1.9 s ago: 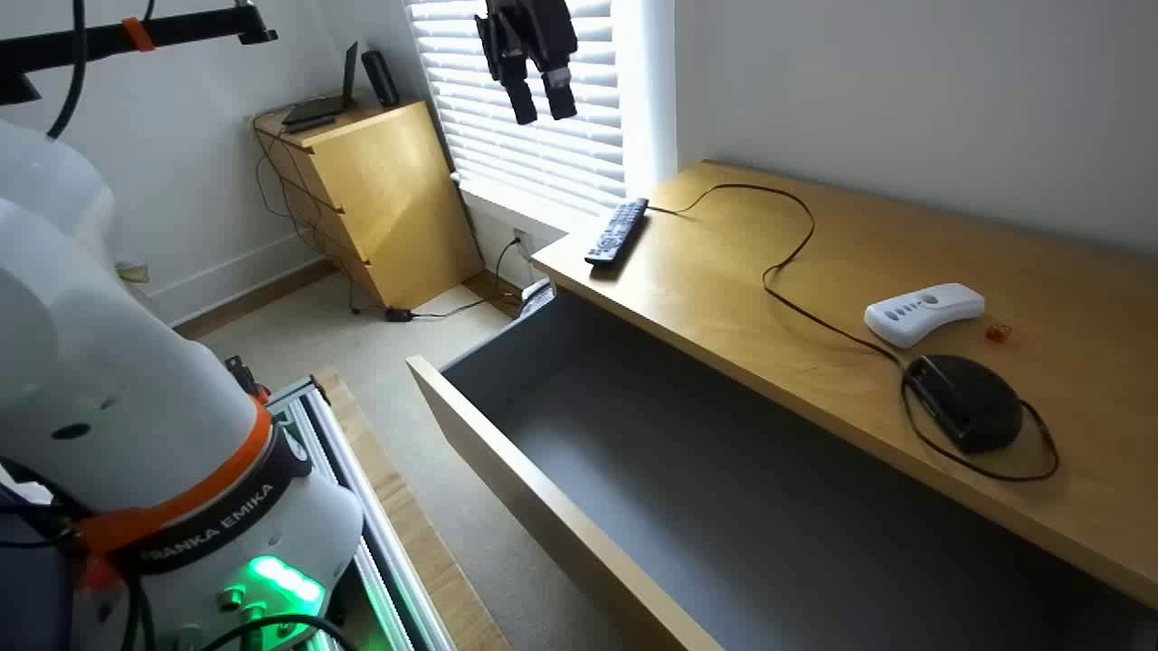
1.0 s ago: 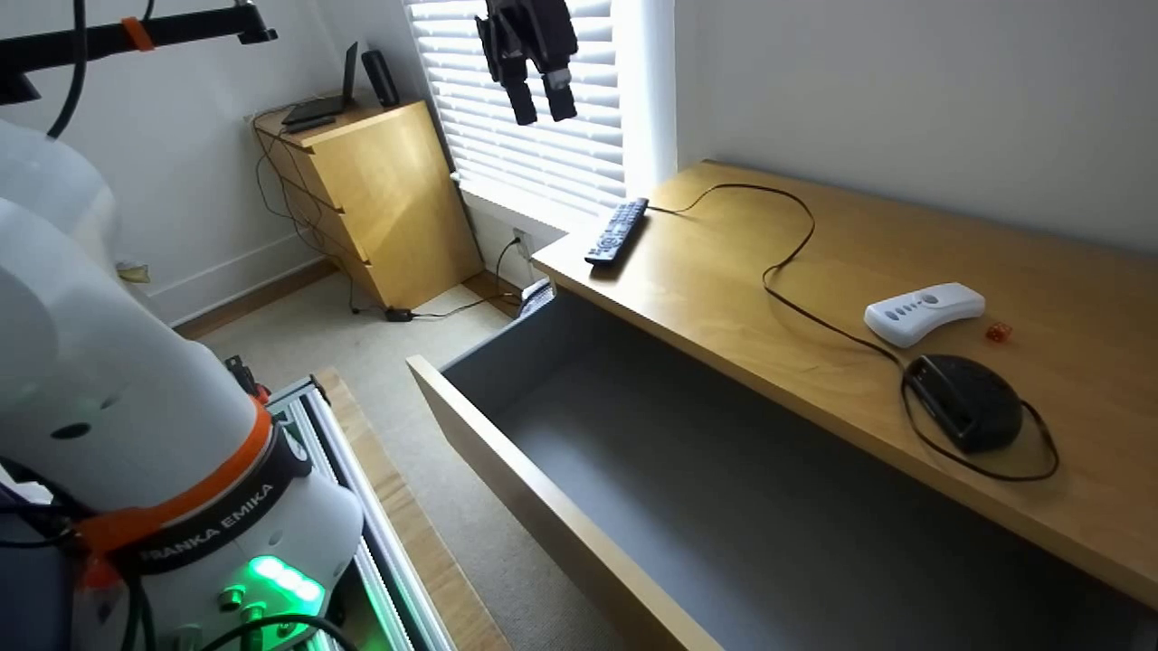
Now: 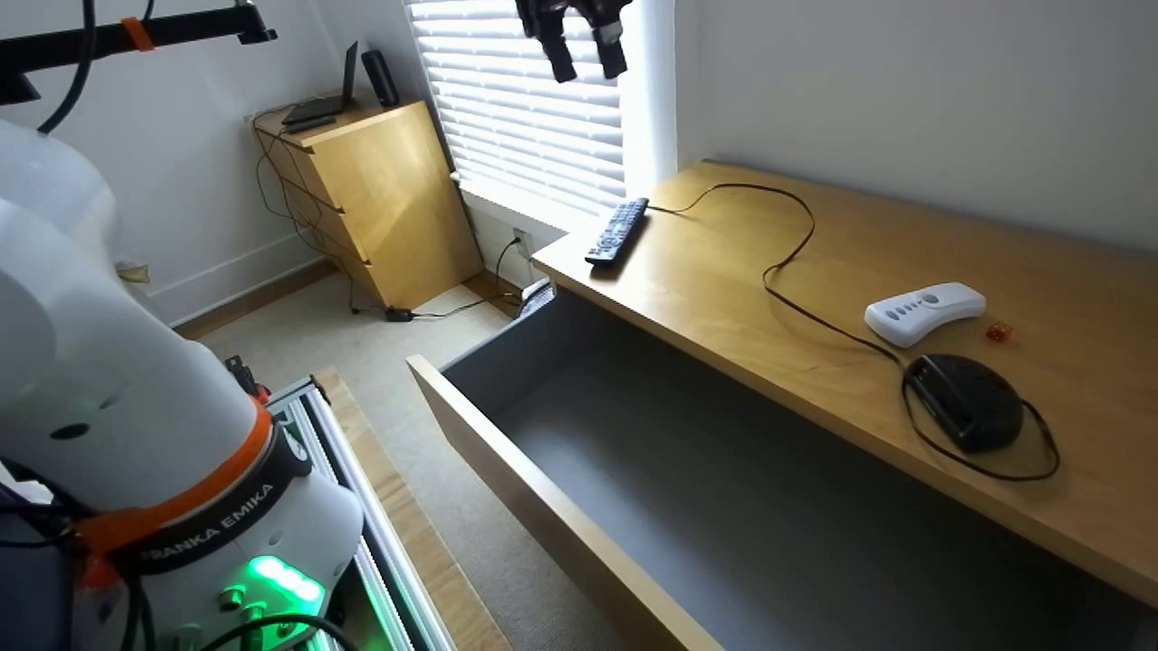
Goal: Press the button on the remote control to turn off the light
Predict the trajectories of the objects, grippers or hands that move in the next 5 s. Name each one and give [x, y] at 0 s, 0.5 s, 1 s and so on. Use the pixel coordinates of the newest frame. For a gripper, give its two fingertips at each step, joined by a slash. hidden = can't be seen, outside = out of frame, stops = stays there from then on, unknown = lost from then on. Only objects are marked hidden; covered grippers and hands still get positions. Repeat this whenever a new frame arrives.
gripper: [621, 74]/[573, 81] outside/[734, 1] [904, 62]/[814, 52] [917, 68]/[827, 58] [918, 77]/[831, 65] [936, 123]/[873, 110] [886, 186]/[875, 182] [901, 225]/[900, 224] [915, 247]/[914, 247] [920, 259]/[919, 259] [917, 270]/[917, 270]

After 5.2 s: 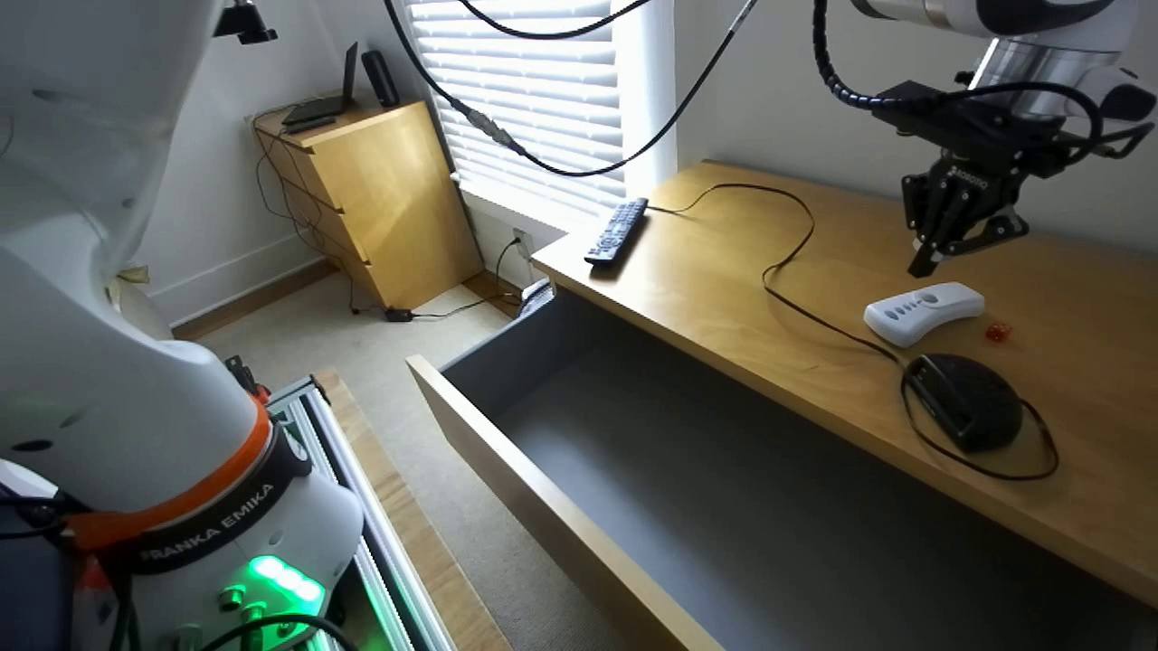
gripper: [920, 278]/[919, 277] [919, 293]/[918, 292] [924, 294]/[924, 294] [911, 297]/[910, 297] [919, 296]/[918, 296] [922, 299]/[922, 299] [918, 300]/[918, 299] [950, 285]/[949, 285] [936, 274]/[936, 274] [916, 264]/[916, 263] [899, 274]/[889, 263]

